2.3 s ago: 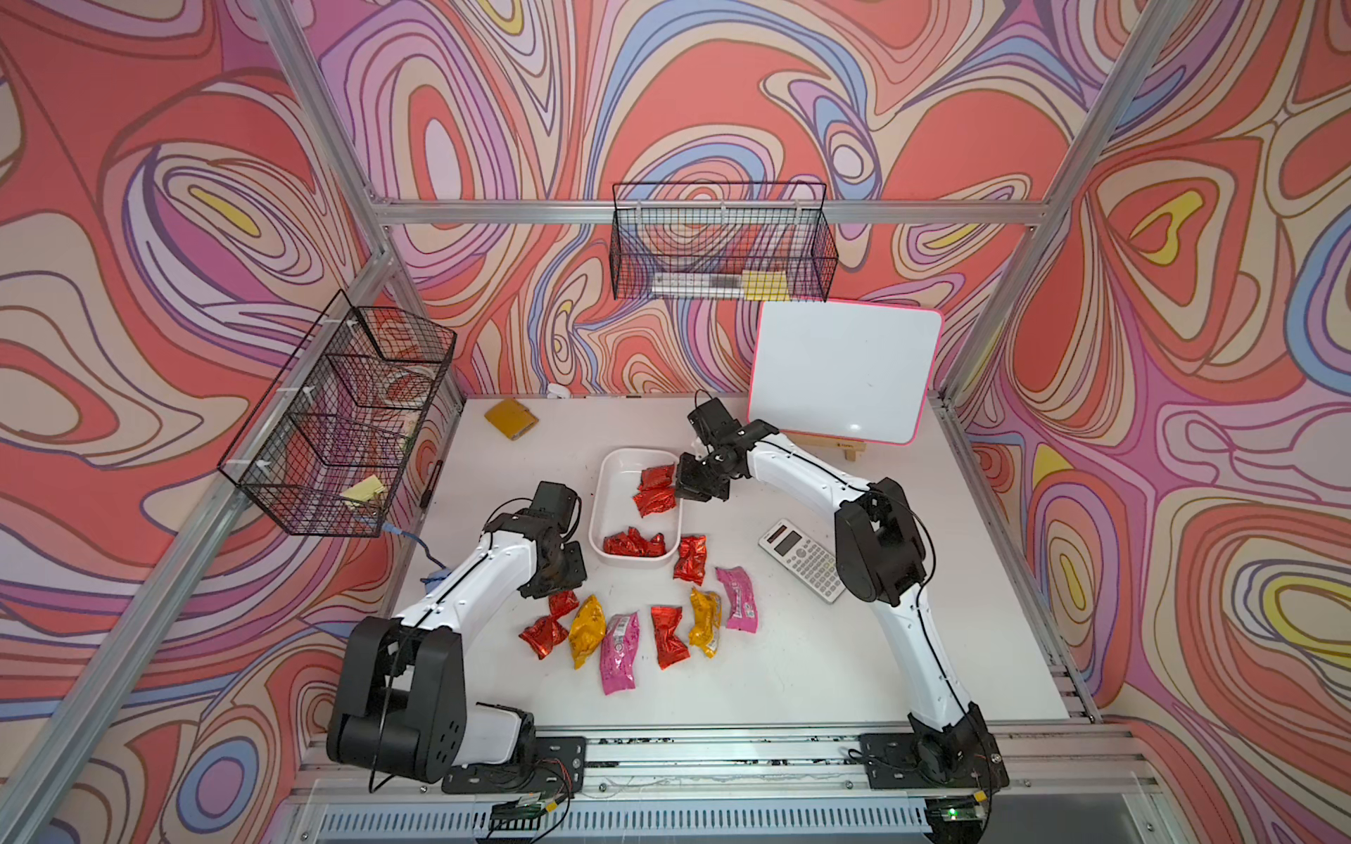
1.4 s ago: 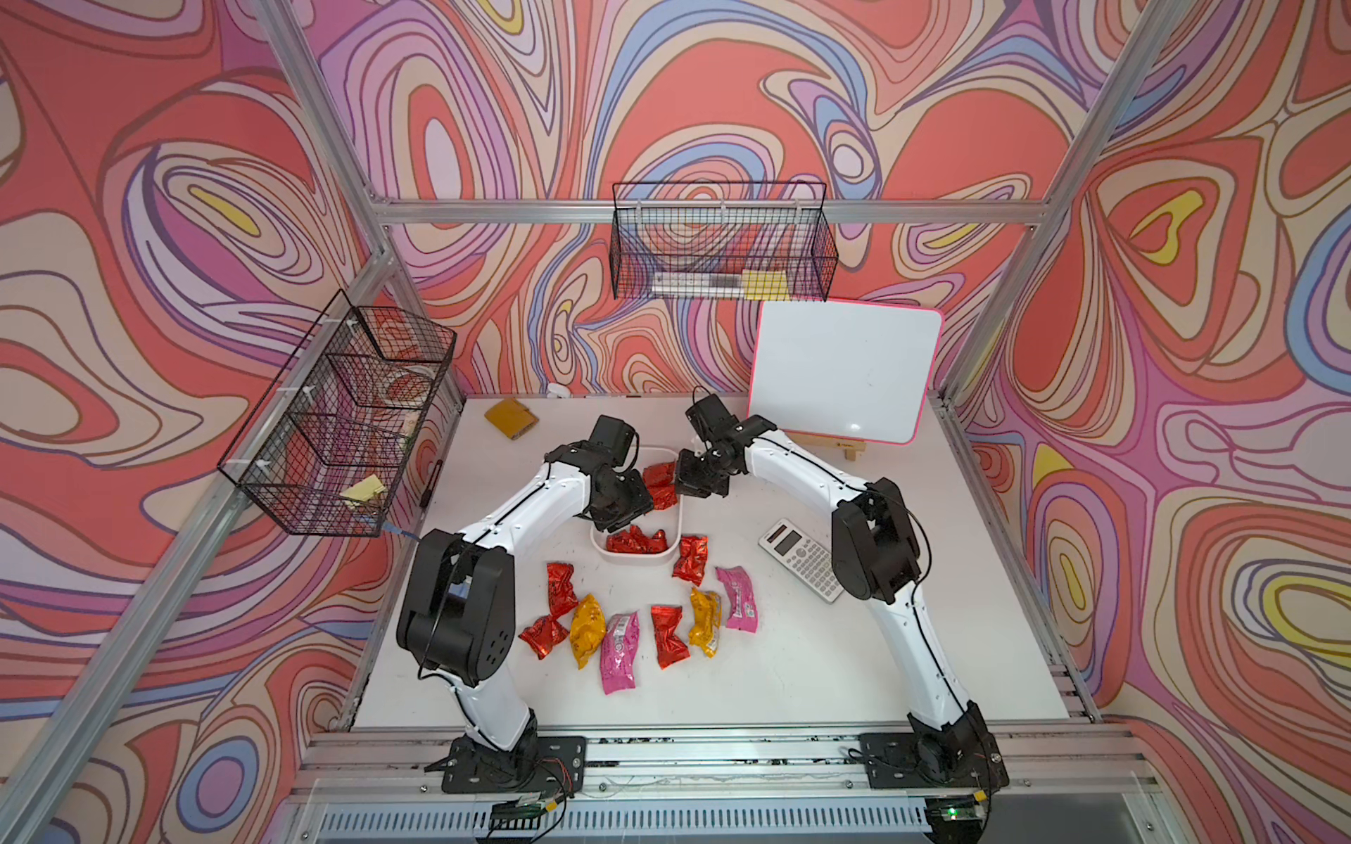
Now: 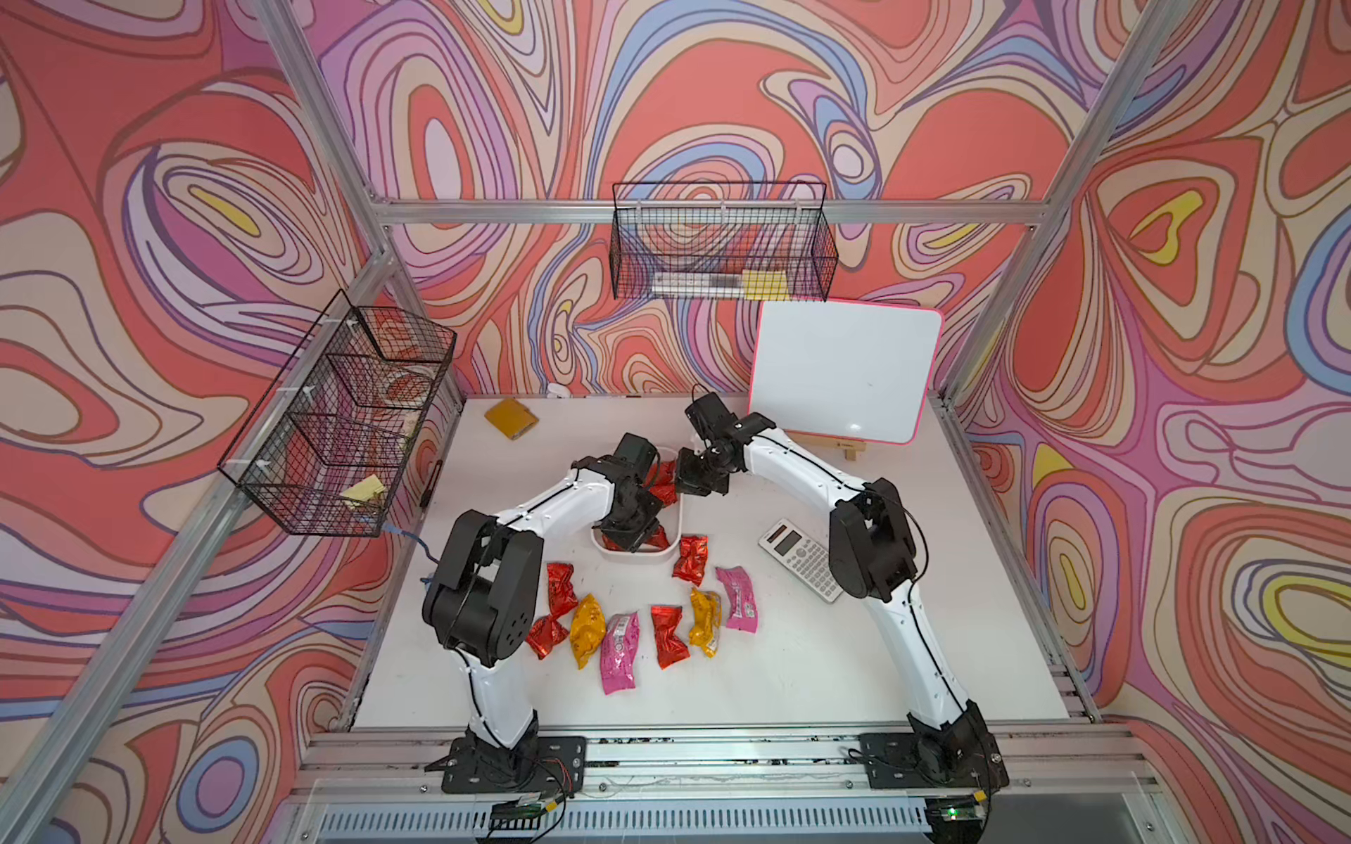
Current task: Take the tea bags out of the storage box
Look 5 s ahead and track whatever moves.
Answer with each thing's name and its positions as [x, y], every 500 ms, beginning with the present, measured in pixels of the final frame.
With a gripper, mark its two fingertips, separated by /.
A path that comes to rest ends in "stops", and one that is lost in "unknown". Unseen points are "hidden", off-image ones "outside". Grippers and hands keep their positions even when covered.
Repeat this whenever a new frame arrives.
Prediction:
white storage box: [638, 502] [666, 492] stops
red tea bag: [623, 540] [617, 536] [610, 549] [605, 562] [604, 559] [604, 559] [604, 559] [604, 559] [604, 559] hidden hidden
red tea bag: [652, 540] [657, 528] [659, 523] [659, 523] [659, 522] [660, 519] [660, 515] [659, 511] [655, 521] [645, 551] [635, 581]
red tea bag: [659, 496] [678, 488] stops
robot's left gripper: [650, 534]/[650, 534] [628, 507]/[628, 507] [600, 560]/[601, 559] [607, 533]/[625, 530] [657, 516]/[678, 506] [657, 523]/[677, 512] [655, 533]/[673, 523] [663, 527]/[663, 527] [649, 502]/[649, 502] [627, 594]/[628, 594] [628, 598]/[642, 591]
robot's right gripper: [680, 489]/[683, 490] [707, 481]/[710, 482] stops

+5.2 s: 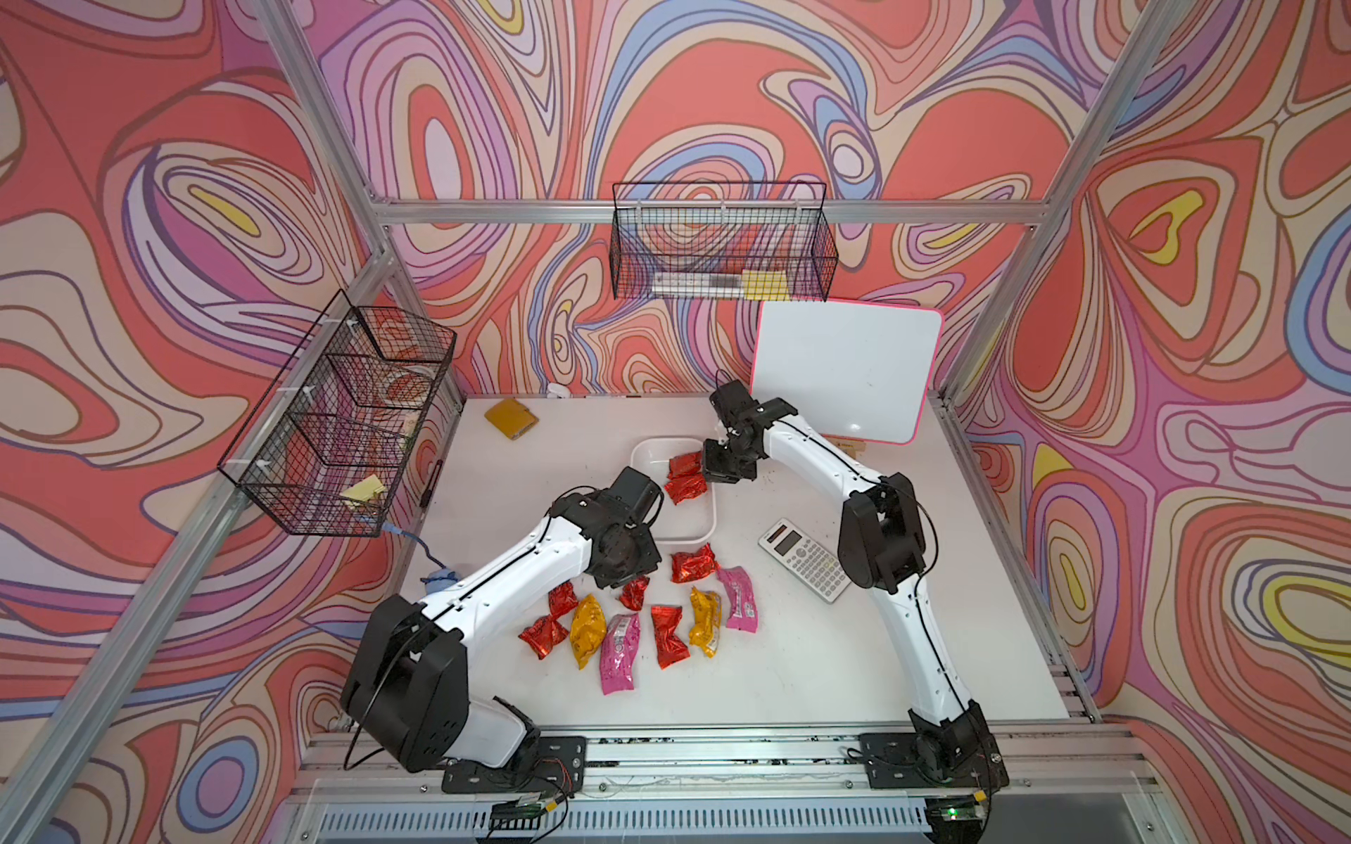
robot's left gripper: [631, 574]/[648, 566] [667, 497]/[683, 491] [662, 488]/[687, 496] [664, 479]/[682, 498] [665, 473]/[684, 489] [661, 466]/[688, 462] [665, 483]/[697, 472] [673, 478]/[694, 470] [682, 475]/[682, 475] [673, 475]/[674, 475] [657, 481]/[657, 481]

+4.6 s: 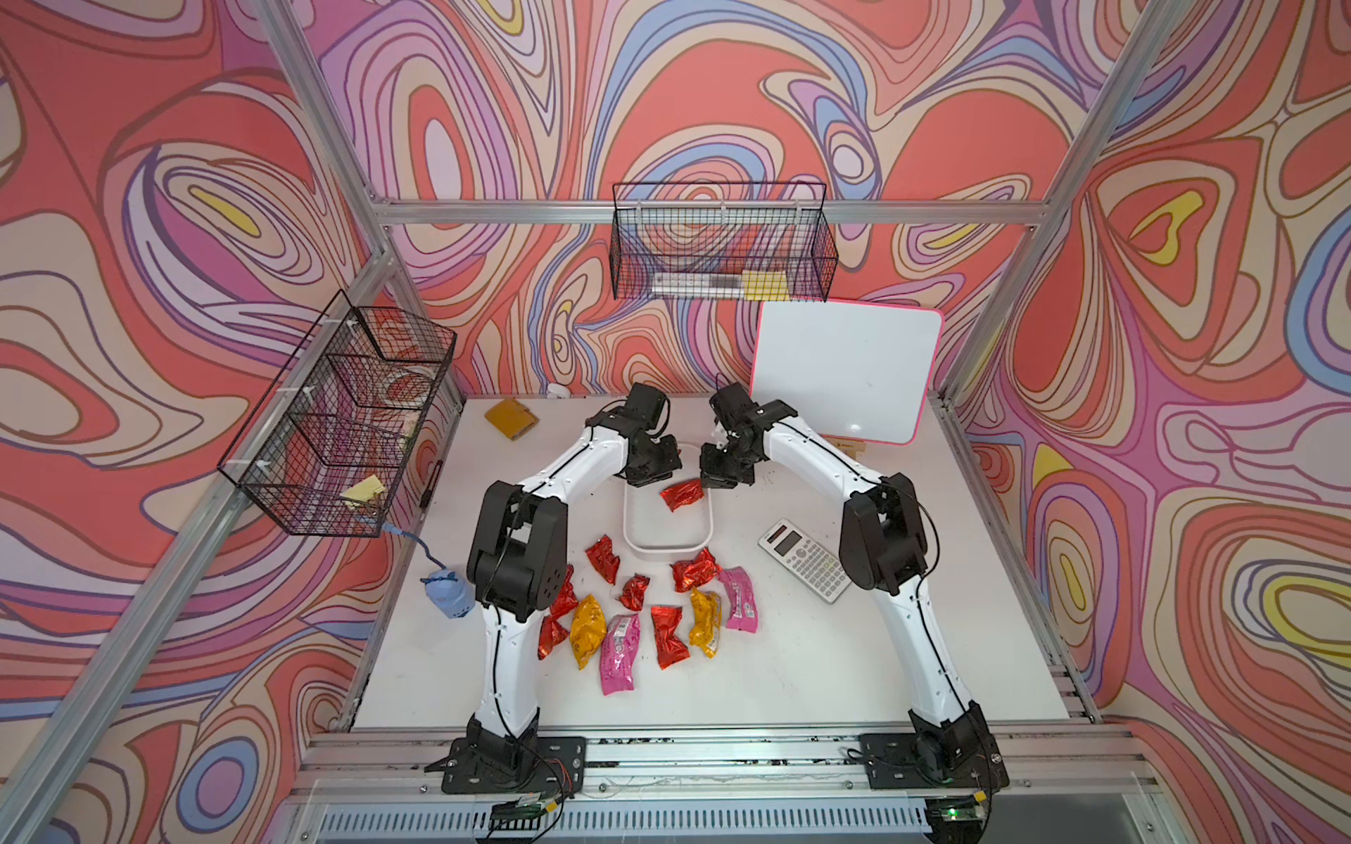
red tea bag: [682, 494] [682, 494] [682, 494] [682, 494] [682, 494] [682, 494] [682, 494] [682, 488] [678, 484] [655, 476] [617, 517]
robot's left gripper: [672, 472]/[672, 472] [646, 487]/[646, 487] [603, 522]/[603, 521] [593, 535]/[603, 527] [633, 482]/[653, 476] [663, 502]/[687, 498] [657, 500]/[687, 487] [669, 496]/[687, 487] [678, 485]/[679, 485] [654, 467]/[654, 467] [608, 519]/[609, 519]

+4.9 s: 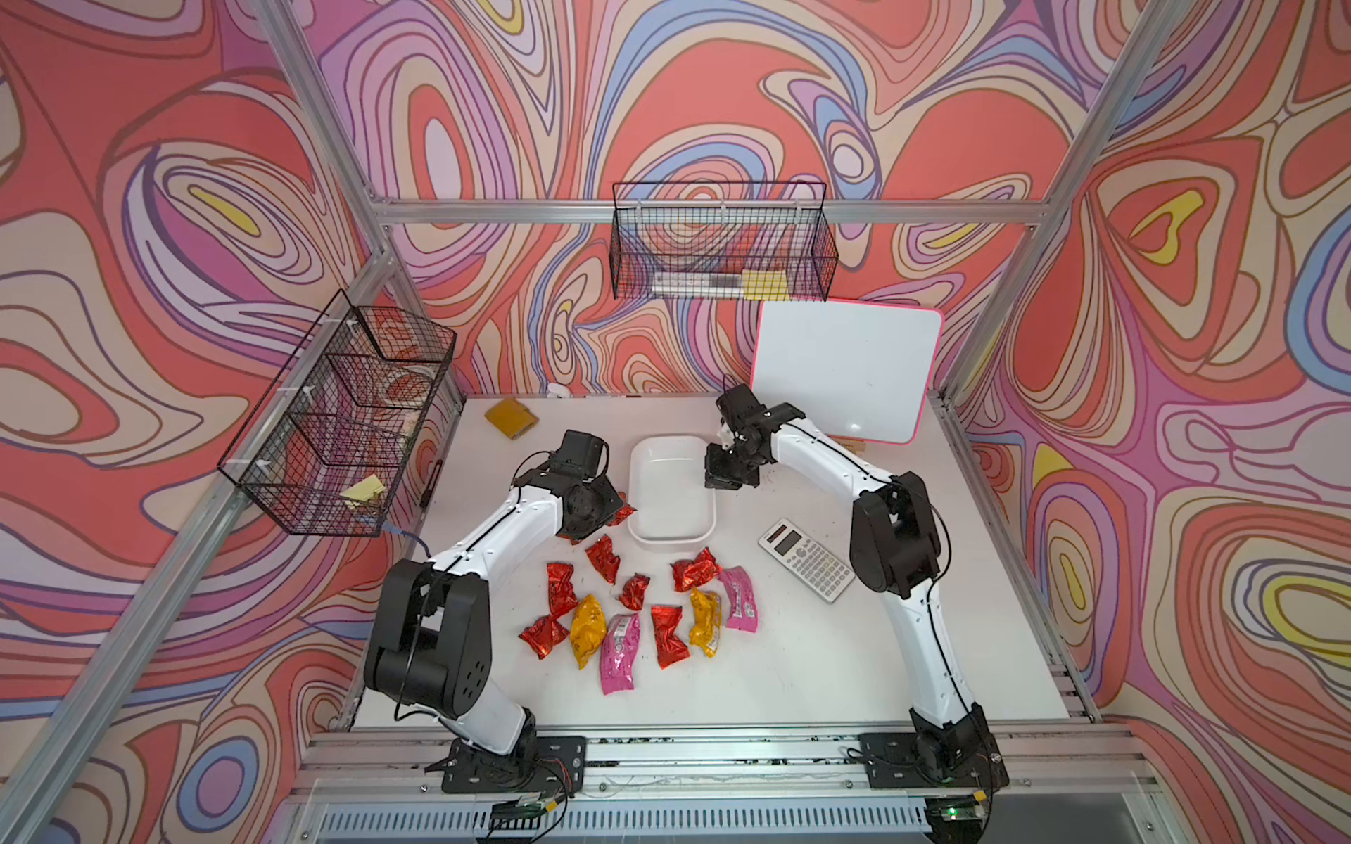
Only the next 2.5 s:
robot's left gripper: [609, 512]/[609, 512] [620, 522]/[621, 521] [591, 496]/[624, 472] [502, 514]/[555, 494] [495, 532]/[547, 524] [521, 516]/[570, 515]
robot's right gripper: [710, 485]/[712, 485] [733, 483]/[736, 483] [729, 474]/[749, 478] [820, 462]/[847, 468] [845, 494]/[885, 496] [860, 493]/[910, 498]

